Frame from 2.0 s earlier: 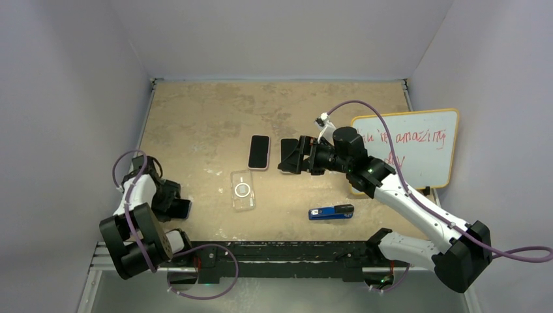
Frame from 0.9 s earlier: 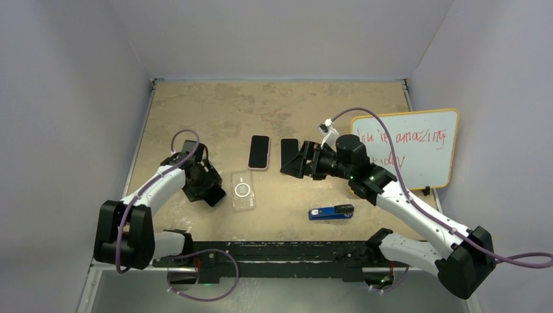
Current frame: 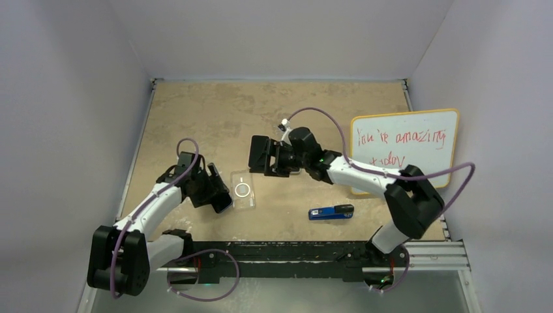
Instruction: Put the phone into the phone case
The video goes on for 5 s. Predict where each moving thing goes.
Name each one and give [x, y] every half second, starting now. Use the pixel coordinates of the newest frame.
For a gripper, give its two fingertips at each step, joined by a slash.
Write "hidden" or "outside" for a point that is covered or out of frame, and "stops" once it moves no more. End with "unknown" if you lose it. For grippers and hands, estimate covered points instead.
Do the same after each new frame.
black phone: [217, 196] [217, 196] [217, 195] [217, 195] [218, 196] [222, 191] [241, 170] [244, 176] [244, 187] [244, 189] [241, 191]
robot's left gripper: [211, 200]/[227, 190] [213, 200]/[229, 190] [214, 199]/[229, 189] [214, 199]/[229, 189] [214, 200]/[230, 190] [214, 193]/[233, 182] [219, 187]/[235, 178] [223, 184]/[235, 176] [225, 188]/[234, 180] [227, 192]/[235, 185] [229, 193]/[235, 188]
robot's right gripper: [251, 170]/[264, 173] [229, 165]/[239, 166] [221, 182]/[230, 182] [220, 182]/[227, 182] [221, 184]/[223, 184] [222, 180]/[223, 180] [245, 157]/[245, 157] [246, 167]/[247, 167] [247, 180]/[248, 180] stops

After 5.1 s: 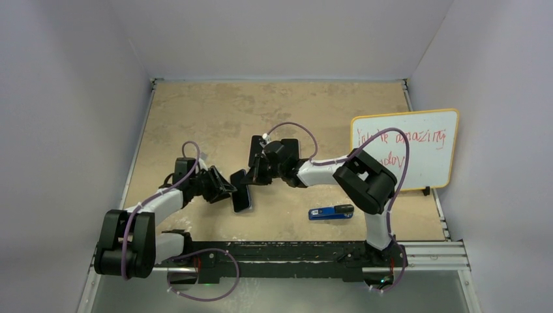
black phone: [240, 191] [241, 192] [247, 197] [249, 198] [252, 199] [256, 200] [255, 200] [256, 201] [256, 201] [253, 201] [250, 201]
clear phone case: [242, 192] [243, 193] [247, 197] [249, 198] [252, 199] [256, 200] [255, 200] [256, 201] [256, 201] [253, 201] [250, 201]
robot's left gripper: [230, 194]/[236, 189] [232, 195]/[236, 190] [235, 198]/[239, 194] [235, 203]/[241, 198] [240, 204]/[245, 200] [247, 207]/[252, 204] [247, 208]/[252, 204] [245, 208]/[252, 204] [239, 202]/[245, 198] [243, 202]/[246, 200] [241, 205]/[245, 202]
robot's right gripper: [243, 182]/[243, 182] [244, 183]/[245, 184] [249, 191]/[255, 191] [257, 195]/[262, 195] [260, 197]/[264, 197] [264, 196]/[264, 196] [263, 197]/[263, 197] [260, 201]/[267, 202] [258, 196]/[270, 198] [250, 193]/[263, 197] [249, 190]/[259, 196]

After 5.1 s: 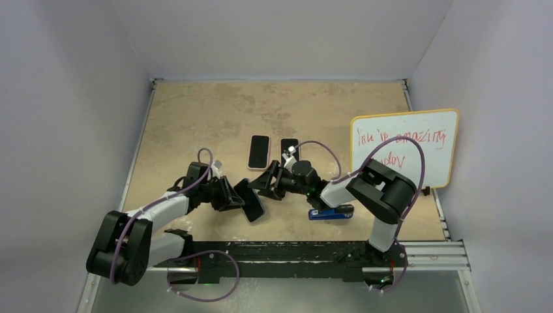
black phone: [249, 201] [248, 200] [247, 200] [248, 201] [255, 191] [261, 173] [260, 171] [261, 178] [262, 182] [263, 182] [263, 171]
clear phone case: [249, 201] [248, 200] [247, 200] [248, 201] [255, 191] [261, 173] [260, 171] [261, 178] [262, 182] [263, 182] [263, 171]
robot's left gripper: [241, 204]/[244, 202] [243, 205]/[246, 203] [243, 206]/[245, 204] [242, 206]/[245, 205] [240, 194]/[252, 187] [252, 176]/[257, 171] [259, 172]/[260, 171] [260, 180]/[260, 180] [260, 185]/[260, 185] [261, 184]/[261, 184] [262, 173]/[262, 173]
robot's right gripper: [248, 186]/[256, 193] [244, 186]/[251, 191] [244, 195]/[250, 198] [249, 197]/[249, 197] [258, 191]/[259, 191] [267, 171]/[267, 171] [266, 168]/[266, 168] [262, 159]/[268, 161] [262, 159]/[266, 159] [265, 161]/[265, 161] [264, 171]/[270, 171]

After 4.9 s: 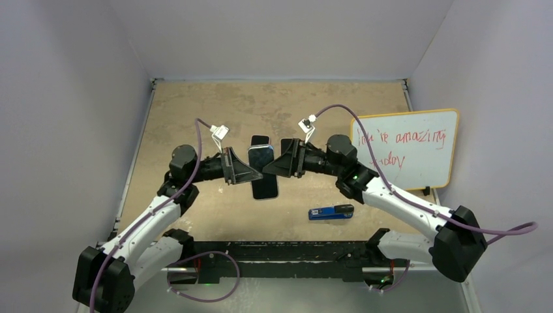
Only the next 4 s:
black phone: [264, 172] [263, 166] [263, 165] [255, 164] [245, 162] [235, 160] [232, 161] stops
clear phone case: [264, 172] [263, 166] [263, 165] [255, 164] [245, 162] [235, 160] [232, 161] stops
robot's left gripper: [262, 174]/[262, 174] [262, 168]/[262, 168] [261, 167]/[262, 167] [250, 158]/[251, 158] [236, 155]/[238, 154] [231, 161]/[234, 160] [214, 162]/[231, 155] [215, 150]/[233, 146] [224, 133]/[240, 136]
robot's right gripper: [264, 169]/[269, 168] [269, 183]/[270, 183] [270, 182]/[270, 182] [274, 179]/[286, 178] [284, 181]/[298, 176] [290, 183]/[304, 178] [294, 178]/[311, 176] [295, 170]/[316, 172] [300, 152]/[321, 155]

